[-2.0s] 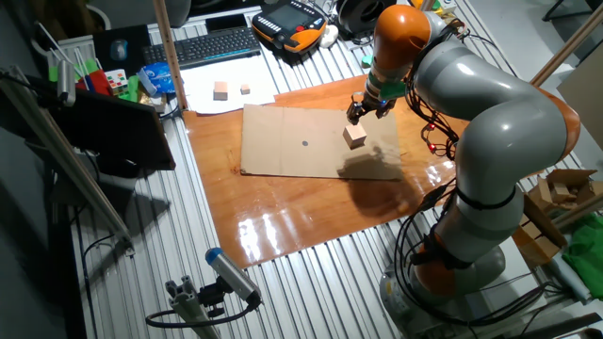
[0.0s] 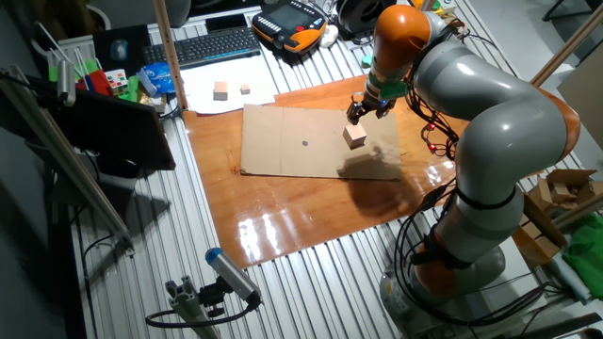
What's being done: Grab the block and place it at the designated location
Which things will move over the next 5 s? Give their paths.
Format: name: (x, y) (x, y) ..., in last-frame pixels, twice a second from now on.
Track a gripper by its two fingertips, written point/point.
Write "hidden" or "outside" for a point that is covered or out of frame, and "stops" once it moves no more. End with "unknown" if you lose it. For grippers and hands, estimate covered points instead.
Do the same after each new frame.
gripper: (353, 122)/(377, 116) (353, 122)/(377, 116) (353, 122)/(377, 116) (357, 123)/(371, 117) (363, 122)/(366, 120) stops

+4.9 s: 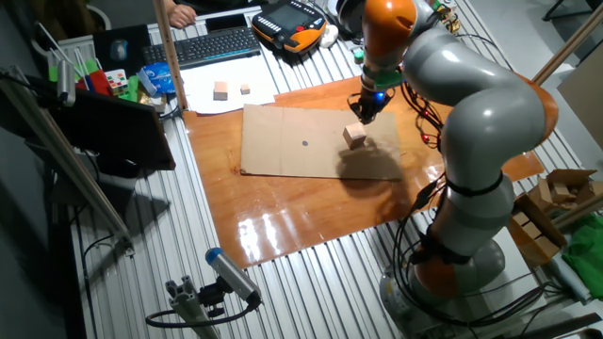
large wooden block: (354, 137) (354, 137) (354, 137) (354, 137) (354, 137) (354, 137) (354, 137) (353, 137) (346, 130) (337, 129) (333, 130)
gripper: (364, 121)/(364, 121) (356, 119)/(363, 116) (346, 120)/(364, 112) (345, 124)/(365, 115) (343, 130)/(362, 121) (344, 134)/(363, 125) (345, 135)/(361, 127) (345, 134)/(359, 128) (338, 128)/(353, 123) (325, 125)/(342, 123) (322, 126)/(340, 125)

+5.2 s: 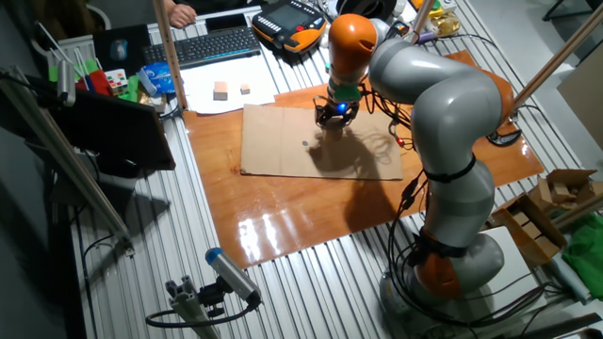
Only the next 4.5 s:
large wooden block: (333, 130) (334, 130) (334, 129) (326, 129) (312, 131) (307, 137) stops
gripper: (323, 126)/(340, 125) (323, 126)/(341, 124) (324, 126)/(341, 124) (313, 124)/(330, 123) (300, 127)/(317, 126) (299, 132)/(315, 131) (298, 134)/(315, 133) (297, 134)/(316, 132) (301, 130)/(320, 128) (321, 126)/(332, 124)

